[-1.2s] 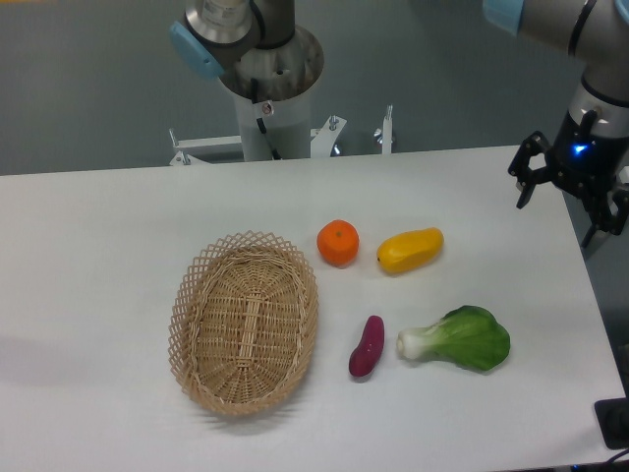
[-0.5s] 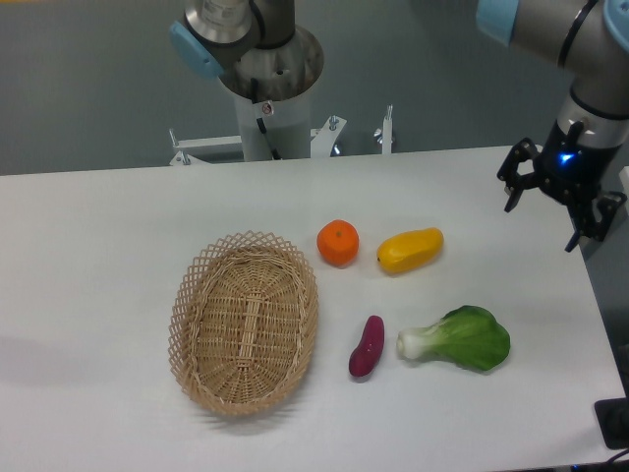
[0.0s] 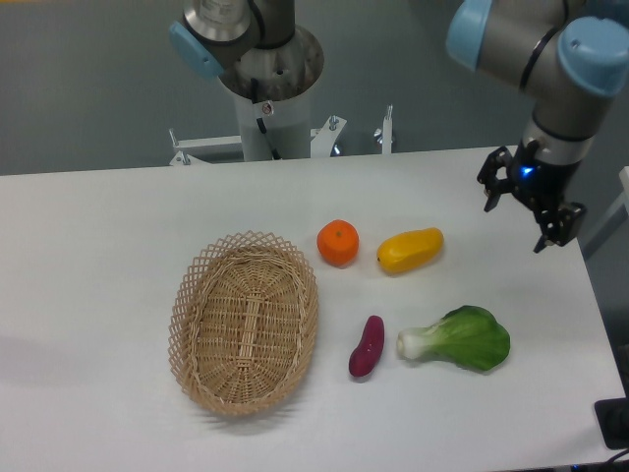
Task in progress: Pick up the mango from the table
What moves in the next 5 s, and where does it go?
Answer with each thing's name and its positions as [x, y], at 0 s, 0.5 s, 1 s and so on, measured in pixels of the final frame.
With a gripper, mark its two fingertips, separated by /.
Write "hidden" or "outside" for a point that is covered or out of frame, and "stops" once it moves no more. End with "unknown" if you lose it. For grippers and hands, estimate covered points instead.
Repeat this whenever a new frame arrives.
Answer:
yellow mango: [410, 250] [410, 250] [410, 250] [410, 250] [410, 250] [410, 250] [410, 250] [415, 253] [426, 262] [447, 277] [462, 283]
gripper: [529, 254]/[484, 217] [488, 261]/[450, 225] [463, 263]/[427, 228] [448, 263]/[417, 226] [438, 262]/[410, 225] [427, 267]/[400, 229] [424, 269]/[399, 233] [421, 263]/[407, 244] [436, 269]/[422, 253] [456, 291]/[437, 273] [479, 293]/[453, 276]

